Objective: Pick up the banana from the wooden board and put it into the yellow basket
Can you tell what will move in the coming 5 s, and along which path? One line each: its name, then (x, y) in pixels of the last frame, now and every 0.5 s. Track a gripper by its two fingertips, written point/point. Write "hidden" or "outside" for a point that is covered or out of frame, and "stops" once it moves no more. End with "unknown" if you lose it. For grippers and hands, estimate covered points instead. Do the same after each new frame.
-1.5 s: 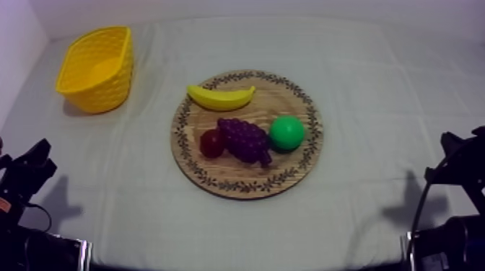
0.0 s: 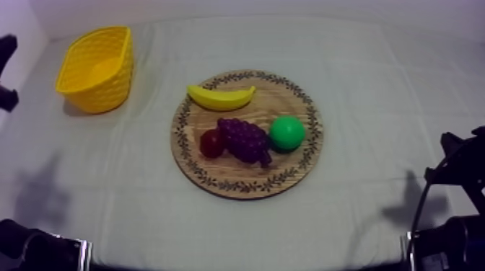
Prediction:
yellow banana: (221, 99) (221, 99) (221, 99) (221, 99) (221, 99) (221, 99) (221, 99) (221, 99) (221, 99) (207, 88) (174, 59)
robot's left gripper: (15, 45)/(15, 45) outside (145, 12)/(145, 12) (187, 63)/(187, 63) (187, 83)/(188, 84) (180, 56)/(199, 84) (191, 69)/(205, 100) (209, 79)/(221, 108) (215, 86)/(225, 111) (216, 94)/(225, 114) (219, 81)/(227, 94)

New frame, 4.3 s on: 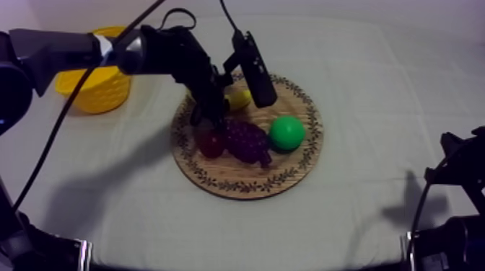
yellow banana: (220, 100) (187, 70) (155, 41) (129, 17) hidden hidden hidden hidden hidden hidden hidden
robot's left gripper: (215, 92)/(225, 116) (220, 91)/(227, 105) (198, 41)/(208, 55) (121, 21)/(133, 31) (96, 51)/(108, 57) (97, 65)/(110, 69) (97, 61)/(114, 65) (100, 56)/(104, 57) (62, 75)/(62, 75) (49, 143)/(49, 143) (48, 147)/(49, 147)

